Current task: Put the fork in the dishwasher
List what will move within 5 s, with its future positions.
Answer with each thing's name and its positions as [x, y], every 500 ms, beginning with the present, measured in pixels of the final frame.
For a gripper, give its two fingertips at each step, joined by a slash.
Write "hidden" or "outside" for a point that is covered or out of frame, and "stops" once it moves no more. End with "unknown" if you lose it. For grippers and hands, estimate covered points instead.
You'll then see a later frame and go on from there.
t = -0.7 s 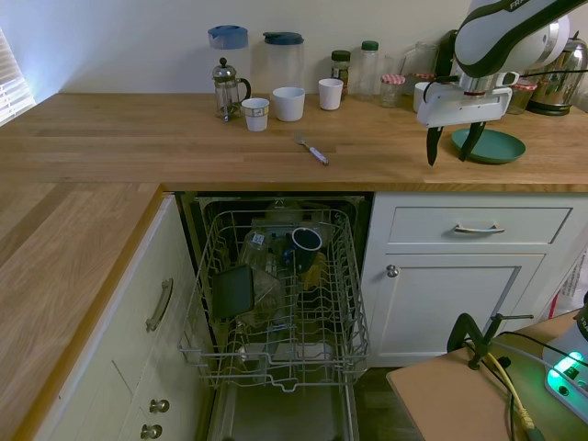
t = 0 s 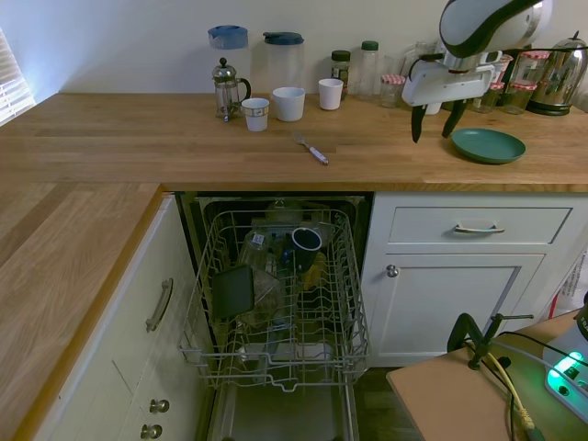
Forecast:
fork with white handle: [311, 149] [311, 149] [311, 149] [311, 149] [311, 149] [311, 149] [312, 149] [319, 145] [336, 134] [346, 145] [342, 179]
robot gripper: [415, 142]/[445, 138] [360, 138]/[387, 133] [317, 140]/[342, 134] [303, 149]/[328, 143] [302, 153]/[325, 148] [305, 153]/[323, 149] [309, 153]/[319, 150] [316, 148]/[321, 146] [332, 137]/[339, 135] [344, 147]/[350, 145] [339, 180]/[347, 178]

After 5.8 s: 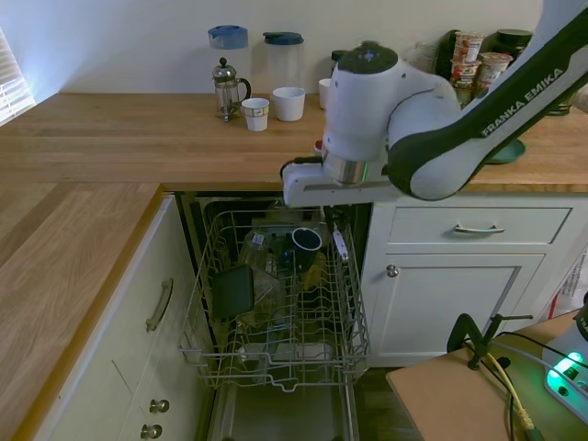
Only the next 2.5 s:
fork with white handle: [335, 233] [327, 262] [320, 283] [316, 299] [314, 316] [312, 325]
robot gripper: [333, 232]/[341, 231] [324, 262]/[332, 261] [315, 282]/[323, 281] [307, 294]/[322, 293] [298, 305]/[327, 303] [294, 311]/[329, 309]

